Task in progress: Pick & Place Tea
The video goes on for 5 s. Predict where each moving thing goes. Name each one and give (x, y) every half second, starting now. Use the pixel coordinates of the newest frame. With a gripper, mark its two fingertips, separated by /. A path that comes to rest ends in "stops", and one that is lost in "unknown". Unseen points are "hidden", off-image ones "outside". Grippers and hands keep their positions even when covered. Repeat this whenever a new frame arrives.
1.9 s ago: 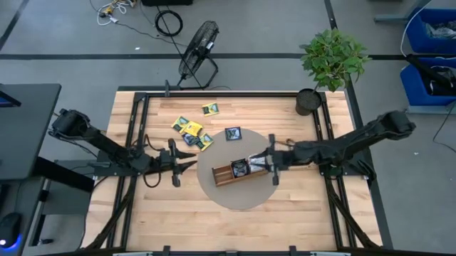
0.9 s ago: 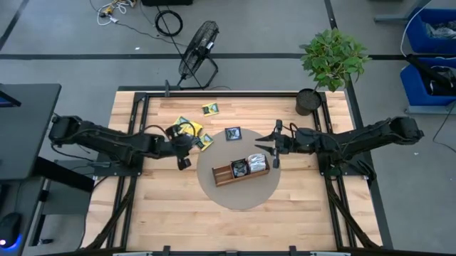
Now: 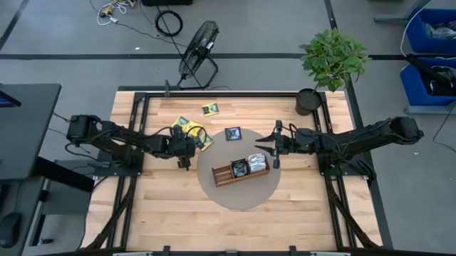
dark tea packet: (190, 139) hidden hidden hidden hidden (214, 143) (217, 143) (219, 143) (220, 143) (224, 143) (239, 142)
robot's left gripper: (187, 139)/(190, 149) (190, 140)/(191, 148) (189, 142)/(189, 144) (190, 142)/(190, 142) (196, 144)/(196, 144) (205, 144)/(205, 144) (215, 143)/(215, 143) (215, 144)/(215, 144) (216, 144)/(216, 144) (215, 142)/(216, 147) (216, 138)/(217, 146)
robot's right gripper: (255, 146)/(255, 141) (255, 146)/(255, 141) (255, 146)/(255, 141) (255, 147)/(256, 142) (255, 146)/(256, 141) (252, 143)/(252, 138) (238, 147)/(237, 136) (227, 150)/(226, 140) (224, 146)/(224, 142) (227, 143)/(227, 143) (243, 142)/(243, 142)

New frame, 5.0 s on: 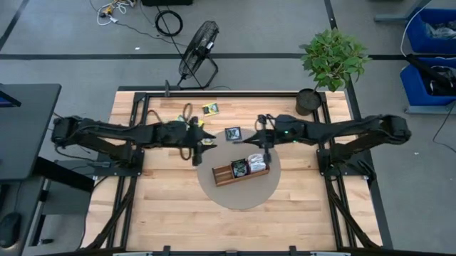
dark tea packet: (239, 142) (244, 159) (242, 168) stops
robot's left gripper: (216, 138)/(217, 146) (205, 136)/(206, 144) (202, 138)/(203, 146) (202, 138)/(203, 146) (202, 138)/(203, 146) (202, 138)/(203, 146) (202, 138)/(203, 146) (202, 139)/(203, 147) (202, 139)/(202, 147) (202, 140)/(202, 148) (200, 134)/(202, 142)
robot's right gripper: (243, 142)/(243, 142) (249, 158)/(249, 158) (247, 167)/(247, 167) (243, 170)/(243, 170) (242, 169)/(242, 169) (244, 171)/(244, 166) (242, 162)/(241, 155) (241, 142)/(240, 136) (236, 135)/(235, 129) (230, 134)/(229, 128) (229, 145)/(229, 144)

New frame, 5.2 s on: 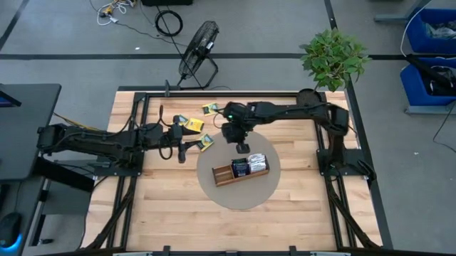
robot's left gripper: (200, 133)/(202, 141) (201, 130)/(203, 138) (213, 133)/(213, 141) (224, 135)/(223, 142) (227, 136)/(226, 143) (228, 135)/(227, 142) (227, 139)/(225, 146) (229, 137)/(228, 143) (228, 138)/(227, 144) (228, 140)/(227, 142) (228, 142)/(228, 142)
robot's right gripper: (228, 143)/(228, 143) (236, 139)/(236, 139) (244, 142)/(244, 142) (247, 145)/(247, 145) (249, 149)/(249, 149) stops

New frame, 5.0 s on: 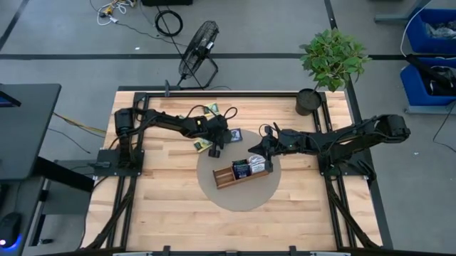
dark tea packet: (234, 135) (235, 136) (236, 137) (237, 137) (237, 137) hidden (241, 137) (244, 137) (243, 141) (243, 144) (243, 145)
robot's left gripper: (228, 142)/(228, 142) (229, 140)/(229, 140) (233, 139)/(233, 139) (233, 139)/(233, 139) (233, 139)/(233, 139) (236, 137)/(235, 139) (235, 133)/(234, 137) (243, 131)/(242, 135) (239, 131)/(238, 133) (234, 143)/(233, 145) (236, 138)/(233, 148)
robot's right gripper: (248, 151)/(248, 151) (249, 143)/(250, 140) (241, 143)/(243, 132) (234, 145)/(236, 135) (237, 139)/(238, 136) (238, 138)/(238, 138) (240, 136)/(240, 136) (248, 138)/(248, 138) (252, 142)/(252, 142) stops

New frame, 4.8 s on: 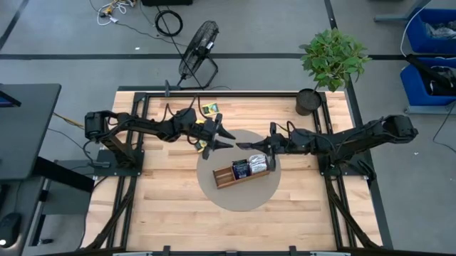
dark tea packet: (243, 146) (242, 145) (242, 144) (241, 144) (240, 145) (241, 147) (241, 147) (240, 144) (244, 152) (248, 159) (249, 164)
robot's left gripper: (235, 139)/(233, 146) (236, 137)/(234, 145) (237, 138)/(235, 146) (236, 142)/(236, 142) (235, 143)/(235, 143) (235, 146)/(235, 146) (235, 145)/(235, 146) (235, 142)/(235, 145) (229, 127)/(228, 134) (228, 132)/(228, 138) (224, 141)/(224, 145)
robot's right gripper: (250, 146)/(250, 146) (250, 145)/(250, 145) (247, 144)/(247, 144) (246, 143)/(246, 143) (250, 147)/(250, 142) (245, 148)/(246, 139) (240, 148)/(240, 140) (241, 144)/(241, 143) (245, 146)/(245, 146) (253, 158)/(253, 158) (255, 167)/(255, 167)

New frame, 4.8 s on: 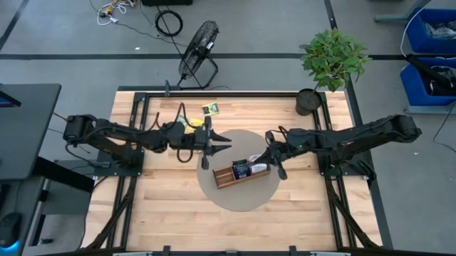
dark tea packet: (250, 164) (246, 165) (242, 167) stops
robot's left gripper: (231, 140)/(231, 145) (208, 140)/(209, 142) (203, 141)/(204, 143) (203, 140)/(203, 143) (203, 140)/(203, 143) (203, 140)/(203, 143) (203, 140)/(203, 143) (203, 140)/(203, 143) (203, 140)/(203, 142) (204, 139)/(205, 142) (200, 144)/(201, 148)
robot's right gripper: (254, 162)/(254, 162) (255, 166)/(255, 166) (246, 170)/(246, 170) (241, 171)/(241, 171) (243, 170)/(243, 170) (243, 168)/(243, 168) (243, 169)/(243, 169) (242, 170)/(242, 170) (243, 174)/(242, 166) (242, 165)/(242, 155) (242, 162)/(242, 152)

